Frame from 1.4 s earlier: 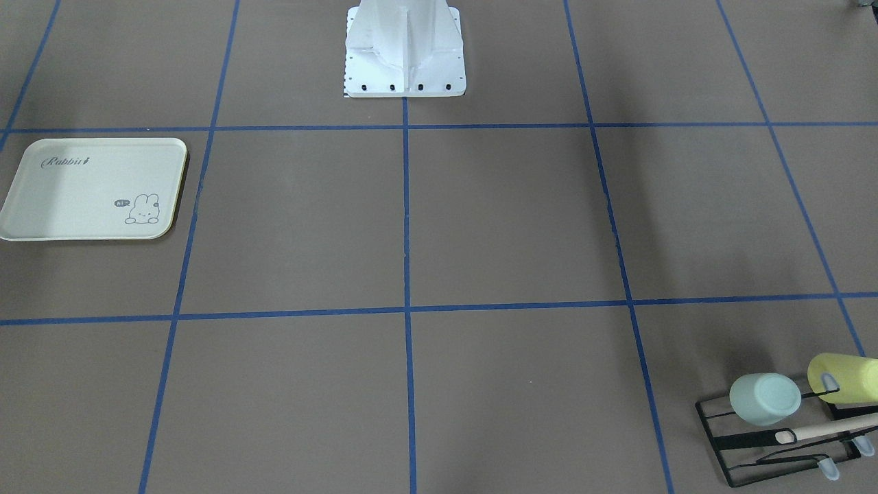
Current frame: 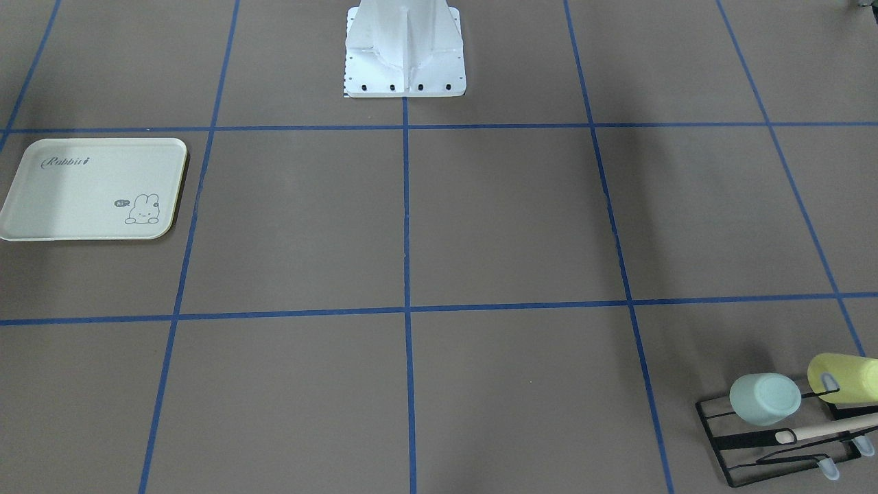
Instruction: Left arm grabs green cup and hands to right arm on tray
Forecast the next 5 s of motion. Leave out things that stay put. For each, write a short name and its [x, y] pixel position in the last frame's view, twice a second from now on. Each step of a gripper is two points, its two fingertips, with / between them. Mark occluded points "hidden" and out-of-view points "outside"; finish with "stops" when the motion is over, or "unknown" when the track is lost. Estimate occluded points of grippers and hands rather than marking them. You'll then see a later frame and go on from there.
robot's left gripper: outside outside [873, 262]/[812, 253] [867, 318]/[801, 322] [850, 387]/[780, 396] [824, 404]/[754, 412] [813, 401]/[745, 409] [813, 397]/[746, 404] [809, 394]/[742, 401] [805, 394]/[741, 401] [796, 396]/[750, 400]

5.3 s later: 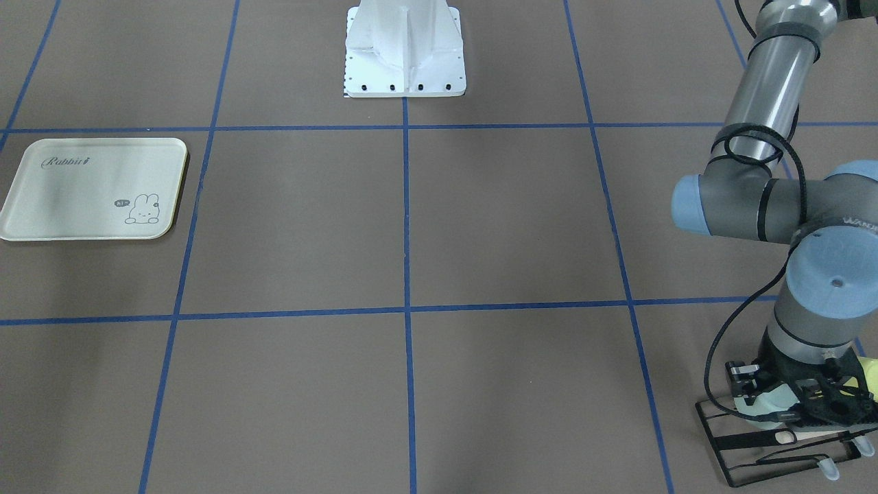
pale green cup: [768, 397] [787, 380] [806, 363] [792, 349] [721, 317] [614, 261] [523, 199] [476, 122] [439, 59] [428, 28] [423, 8]
robot's left gripper: [799, 396]/[751, 399] [809, 391]/[759, 392] [840, 363]/[785, 364] [841, 333]/[786, 336] [760, 322]/[714, 329] [644, 261]/[605, 265] [543, 200]/[511, 196] [499, 125]/[469, 114] [459, 67]/[432, 57] [443, 20]/outside [443, 15]/outside
robot's right gripper: outside outside outside outside [18, 235]/outside [94, 231]/[46, 244] [163, 201]/[128, 219] [231, 135]/[207, 168] [312, 45]/[311, 96] outside/[335, 42] outside/[316, 22]

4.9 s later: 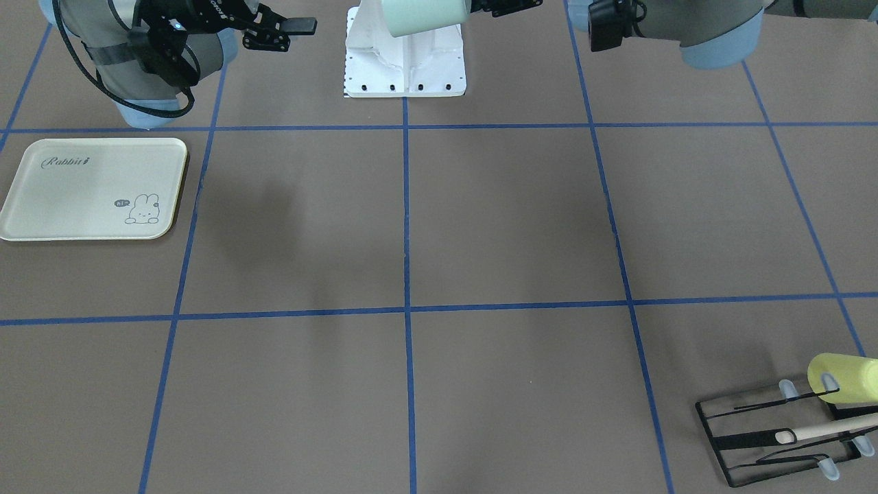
pale green cup: [424, 8] [419, 10] [414, 11] [409, 12] [408, 9] [408, 5] [407, 5] [407, 7] [406, 9] [407, 12] [392, 20]
robot's left gripper: [443, 14]/outside [436, 18]/outside [431, 19]/outside [428, 22]/[409, 3] [427, 22]/[407, 3] [426, 14]/outside [425, 12]/outside [425, 12]/outside [426, 12]/outside [433, 13]/outside [436, 15]/outside
robot's right gripper: outside/[315, 25] outside/[342, 17] outside/[378, 15] outside/[384, 10] outside/[388, 3] outside outside outside outside outside outside

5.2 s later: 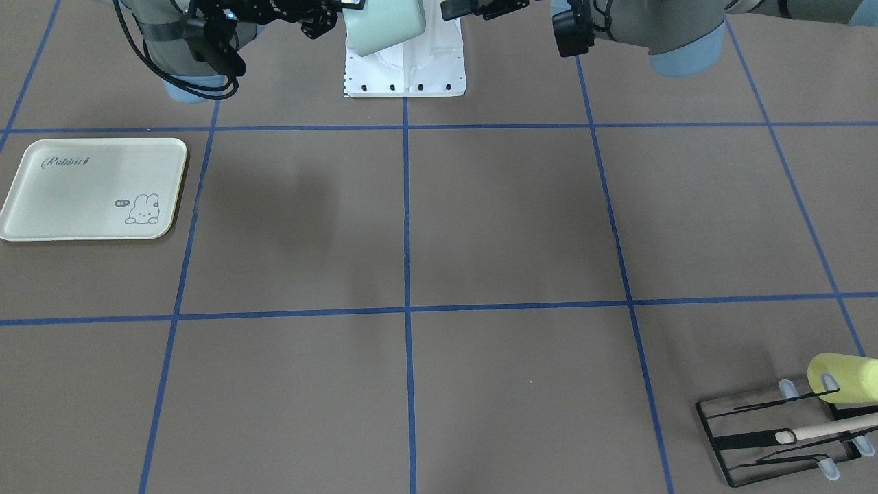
pale green cup: [384, 23] [328, 91] [273, 160] [217, 228] [138, 227] [72, 220] [28, 201] [29, 193] [46, 189] [68, 184] [82, 181]
robot's left gripper: [438, 16]/outside [455, 40]/[429, 3] [535, 112]/[507, 75] [642, 168]/[605, 136] [765, 188]/[711, 165] [859, 183]/[798, 166] outside/[861, 152] outside stops
robot's right gripper: [365, 2]/[366, 5] [315, 88]/[315, 90] [278, 164]/[277, 165] [223, 220]/[222, 220] [155, 236]/[153, 236] [86, 213]/[83, 213] [38, 192]/[35, 192] [17, 180]/[14, 180] [75, 186]/[72, 186] [94, 180]/[92, 180] [108, 179]/[105, 179]

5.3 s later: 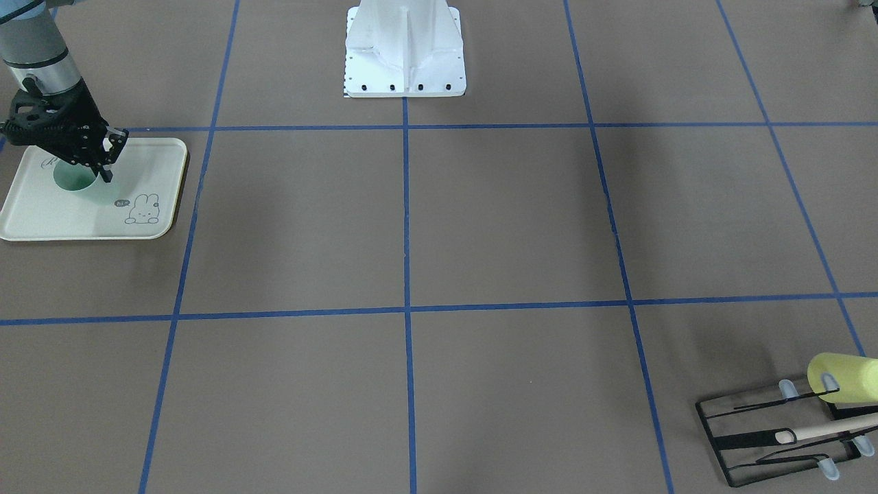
robot's right gripper: [109, 180]/[107, 180] [112, 181]/[110, 181] [117, 182]/[107, 182] [136, 176]/[87, 178] [100, 169]/[42, 174] outside outside outside outside stops

